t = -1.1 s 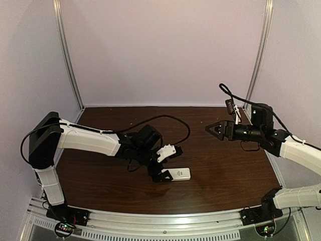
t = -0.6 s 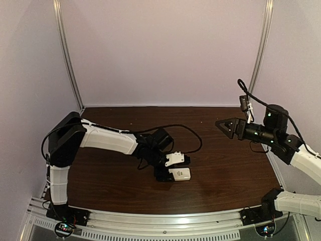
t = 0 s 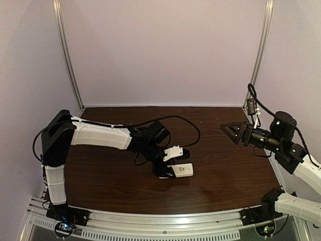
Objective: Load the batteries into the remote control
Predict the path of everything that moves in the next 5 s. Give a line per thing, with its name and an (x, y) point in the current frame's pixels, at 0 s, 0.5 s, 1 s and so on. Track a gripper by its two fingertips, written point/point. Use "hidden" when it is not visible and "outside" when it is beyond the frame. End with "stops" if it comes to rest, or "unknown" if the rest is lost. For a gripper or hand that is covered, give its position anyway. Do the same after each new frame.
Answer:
white remote control: (176, 171) (185, 147) (192, 128) (192, 128) (191, 131) (186, 141) (182, 163) (180, 171) (179, 174) stops
robot's left gripper: (175, 167)/(175, 177) (190, 127)/(188, 140) (192, 126)/(189, 138) (193, 126)/(190, 137) (189, 125)/(187, 142) (143, 104)/(156, 110) (129, 112)/(145, 116) (112, 116)/(128, 116) (114, 121)/(130, 122) (120, 107)/(136, 108) (119, 100)/(136, 101)
robot's right gripper: (221, 126)/(228, 124) (215, 126)/(213, 116) (201, 132)/(199, 119) (197, 126)/(198, 116) (195, 128)/(196, 119) (179, 139)/(187, 136) (175, 159)/(185, 155) (171, 170)/(180, 165) (169, 171)/(179, 166) (163, 148)/(178, 143) (203, 108)/(218, 107)

